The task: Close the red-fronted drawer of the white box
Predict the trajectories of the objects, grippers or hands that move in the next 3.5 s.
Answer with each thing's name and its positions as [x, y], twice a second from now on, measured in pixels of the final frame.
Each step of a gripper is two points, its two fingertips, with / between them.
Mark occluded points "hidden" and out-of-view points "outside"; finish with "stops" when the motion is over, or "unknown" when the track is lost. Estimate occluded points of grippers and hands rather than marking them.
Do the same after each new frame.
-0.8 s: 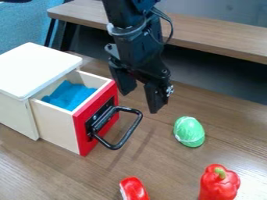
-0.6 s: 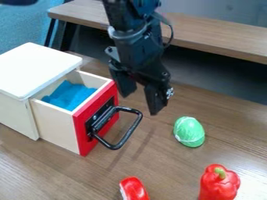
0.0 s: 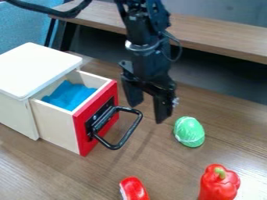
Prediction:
red-fronted drawer with black handle: [77, 110] [77, 110] [70, 108] [60, 104] [52, 101] [43, 97] [39, 96] [39, 96]
black robot gripper: [135, 105]/[159, 122] [122, 120]/[147, 133] [104, 122]/[129, 135] [84, 117]/[108, 128] [72, 114]/[95, 125] [59, 111]/[82, 123] [61, 109]/[84, 122] [93, 101]/[115, 117]

